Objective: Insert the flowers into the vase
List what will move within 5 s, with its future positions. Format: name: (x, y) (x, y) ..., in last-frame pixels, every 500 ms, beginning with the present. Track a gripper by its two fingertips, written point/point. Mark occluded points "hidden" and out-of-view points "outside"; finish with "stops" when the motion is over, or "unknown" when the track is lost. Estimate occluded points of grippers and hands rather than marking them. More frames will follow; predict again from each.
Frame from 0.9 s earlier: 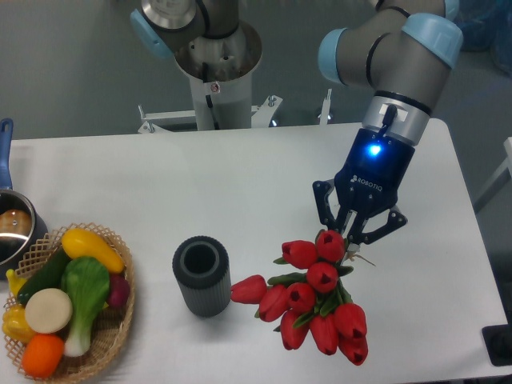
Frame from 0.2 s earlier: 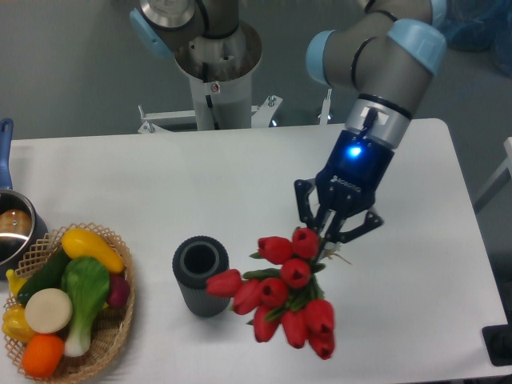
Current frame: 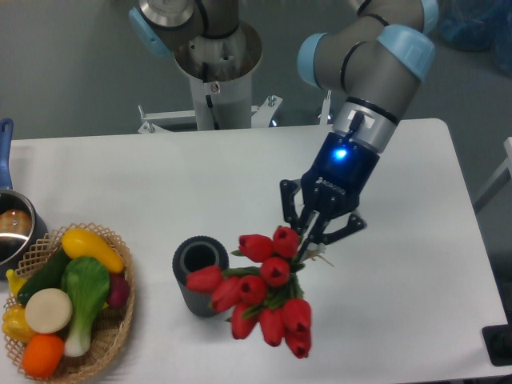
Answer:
red tulip bouquet: (264, 288) (211, 254) (173, 214) (160, 191) (160, 195) (163, 203) (166, 211) (169, 220) (173, 229) (179, 234) (181, 237)
gripper: (298, 262)/(290, 257) (242, 253)/(234, 246) (210, 230)/(204, 222) (187, 214)/(181, 206) (190, 222)/(184, 215) (189, 226)/(184, 219) (189, 228)/(184, 221) (191, 236)/(186, 229) (194, 245)/(189, 238) (200, 249)/(195, 242) (201, 252)/(196, 245)

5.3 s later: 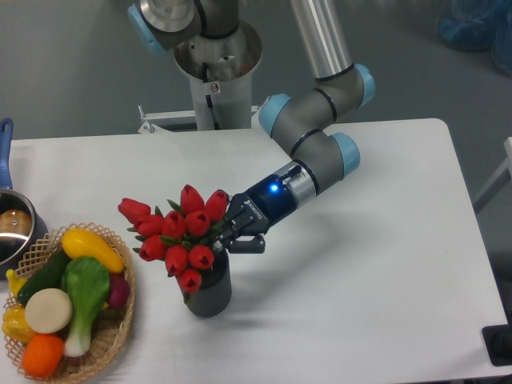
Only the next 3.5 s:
red tulip bouquet: (182, 238) (183, 241) (178, 249) (171, 259) (171, 255) stops
gripper: (201, 253)/(196, 246) (202, 255)/(197, 248) (204, 257)/(197, 248) (209, 261)/(197, 245) (239, 266)/(207, 229) (276, 254)/(239, 222) (350, 226)/(302, 203) (430, 133)/(374, 129)

